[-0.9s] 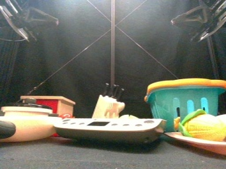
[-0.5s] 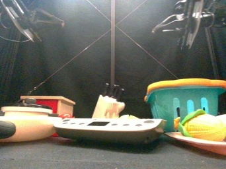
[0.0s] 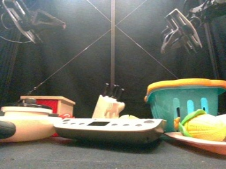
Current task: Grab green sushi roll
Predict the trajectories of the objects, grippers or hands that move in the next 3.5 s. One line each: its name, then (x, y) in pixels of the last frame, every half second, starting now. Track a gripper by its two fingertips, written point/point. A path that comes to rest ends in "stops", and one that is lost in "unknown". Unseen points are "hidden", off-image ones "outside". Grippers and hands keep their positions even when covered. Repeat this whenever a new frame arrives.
left gripper: (65, 25)/(64, 26) (65, 26)/(64, 27) (64, 28)/(63, 29) (63, 30)/(63, 31) (63, 32)/(63, 33) stops
right gripper: (162, 52)/(164, 53) (180, 77)/(183, 77) (176, 91)/(182, 92) (173, 107)/(186, 108) (171, 118)/(190, 119) (171, 121)/(190, 122) (172, 122)/(188, 123) (174, 119)/(185, 120)

